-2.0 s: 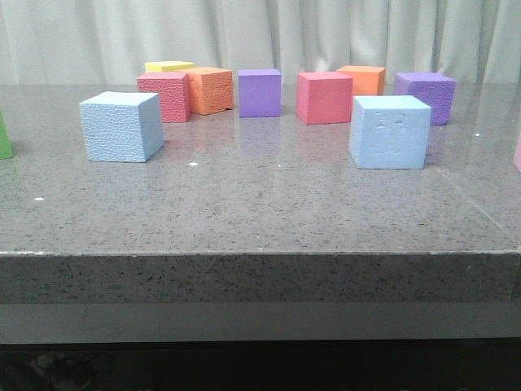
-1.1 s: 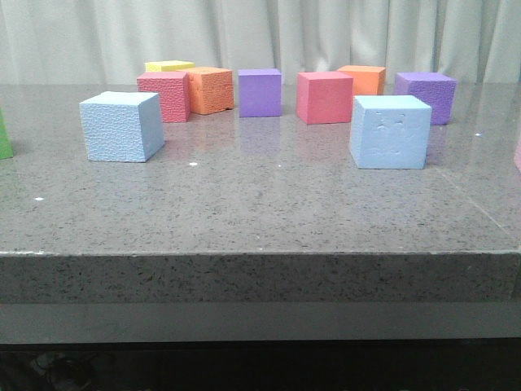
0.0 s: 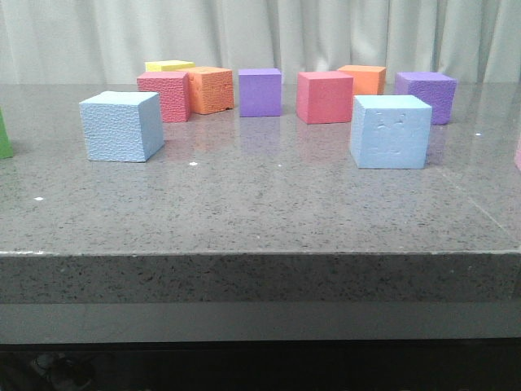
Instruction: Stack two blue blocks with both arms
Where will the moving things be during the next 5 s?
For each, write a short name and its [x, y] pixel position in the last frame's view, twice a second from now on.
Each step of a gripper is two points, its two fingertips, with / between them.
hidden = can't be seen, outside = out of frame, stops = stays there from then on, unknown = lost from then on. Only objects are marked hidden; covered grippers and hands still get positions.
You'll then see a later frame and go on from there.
light blue foam block: [390, 132] [390, 132] [390, 132] [390, 132] [390, 132] [384, 128] [368, 90] [293, 111] [278, 125] [269, 129] [269, 129]
robot's right gripper: outside outside outside [392, 40]/[468, 47] [356, 92]/[420, 95] [349, 113]/[398, 117] [329, 75]/[372, 72] [270, 101]/[284, 90] [250, 124]/[252, 104] [245, 134]/[249, 108] outside

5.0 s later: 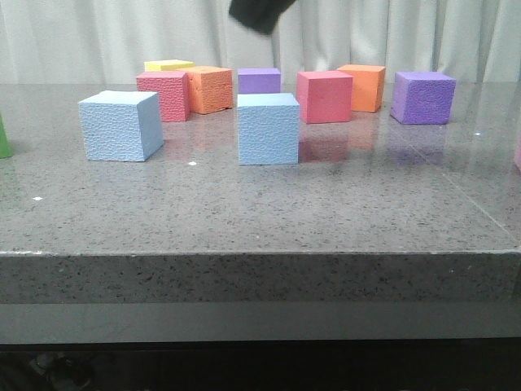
light blue foam block: [121, 126] [121, 126] [121, 126] [121, 126] [121, 126] [121, 126] [124, 121] [172, 30] [234, 24] [265, 45] [267, 51]
robot's left gripper: outside outside outside outside [58, 28]/[118, 27] [97, 91]/[152, 97] [107, 123]/[146, 129] [168, 27]/[197, 29] [233, 18]/[244, 27] [264, 39]/[270, 53] [266, 43]/[269, 58]
robot's right gripper: [242, 2]/outside outside outside outside stops

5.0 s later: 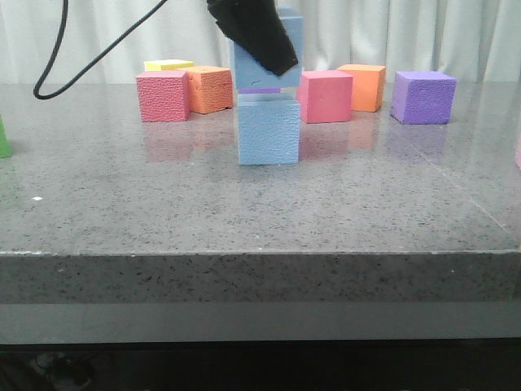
light blue foam block: [267, 50] [269, 70] stops
robot's left gripper: [265, 43]/[269, 57] [269, 59]/[273, 76] [267, 37]/[275, 55] outside outside outside outside outside outside outside outside

